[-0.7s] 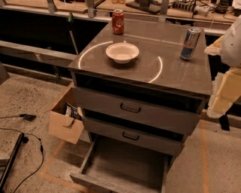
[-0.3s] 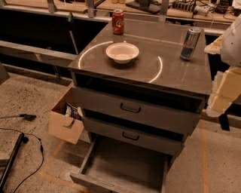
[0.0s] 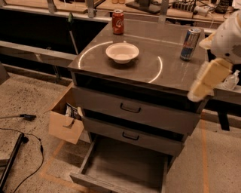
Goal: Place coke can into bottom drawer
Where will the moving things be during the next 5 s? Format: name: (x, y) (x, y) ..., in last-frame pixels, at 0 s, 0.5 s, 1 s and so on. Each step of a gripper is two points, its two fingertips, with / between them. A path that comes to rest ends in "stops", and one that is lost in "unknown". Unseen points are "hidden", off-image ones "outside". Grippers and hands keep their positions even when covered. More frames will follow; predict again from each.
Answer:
robot gripper with yellow padded fingers: (193, 98)/(192, 92) (169, 77)/(171, 71) (150, 62)/(154, 56) (134, 49)/(140, 44) (127, 44)/(134, 39) (125, 43)/(132, 37) (124, 39)/(131, 34) (123, 35)/(131, 29) (120, 31)/(128, 26) (114, 28)/(124, 23) (112, 27)/(121, 21)

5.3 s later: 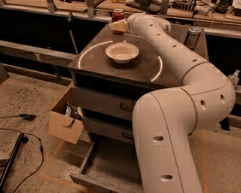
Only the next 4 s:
robot gripper with yellow padded fingers: (111, 26)/(120, 21) (110, 27)/(119, 21) (106, 27)/(115, 21) (106, 27)/(115, 21) (105, 27)/(114, 21) (104, 27)/(113, 22) (103, 27)/(113, 22) stops

